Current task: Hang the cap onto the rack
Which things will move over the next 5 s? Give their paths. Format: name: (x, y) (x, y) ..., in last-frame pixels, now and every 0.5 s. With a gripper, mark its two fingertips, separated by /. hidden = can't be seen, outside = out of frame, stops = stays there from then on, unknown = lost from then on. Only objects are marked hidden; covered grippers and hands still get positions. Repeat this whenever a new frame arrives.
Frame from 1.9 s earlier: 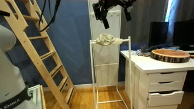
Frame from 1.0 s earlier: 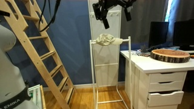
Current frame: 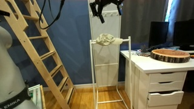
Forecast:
gripper: (121, 15)/(105, 23) (106, 13)/(95, 19) (103, 14)/(93, 20) (101, 16)/(91, 22) (95, 20)/(86, 25) (95, 20)/(87, 25) (96, 20)/(89, 25) (101, 25)/(93, 29) (103, 30)/(96, 32) (105, 34)/(98, 35) (104, 38)/(101, 38)

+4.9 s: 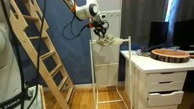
beige baseball cap: (108, 41) (106, 39) (101, 35) (98, 36) (94, 39) (95, 45) (93, 50) (93, 52) (93, 51) (93, 50) (94, 48)
gripper: (104, 38)/(100, 38) (102, 35)/(101, 35) (99, 29)/(99, 29) (94, 26)/(93, 26) (89, 29)/(89, 29) (92, 37)/(92, 37) (90, 43)/(90, 43) (90, 44)/(90, 43) (90, 45)/(90, 45) (91, 43)/(91, 43) (92, 40)/(92, 40)

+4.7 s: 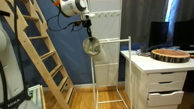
beige baseball cap: (94, 49) (94, 46) (95, 44) (97, 47) (95, 51) (93, 52) (90, 52) (90, 56) stops
gripper: (92, 40)/(92, 40) (92, 40)/(92, 40) (93, 36)/(93, 36) (95, 38)/(95, 38) (92, 43)/(93, 43) (89, 44)/(90, 43) (87, 43)/(88, 43) (86, 45)/(87, 45) (89, 39)/(92, 38) (92, 33)/(92, 32) (89, 29)/(85, 28)

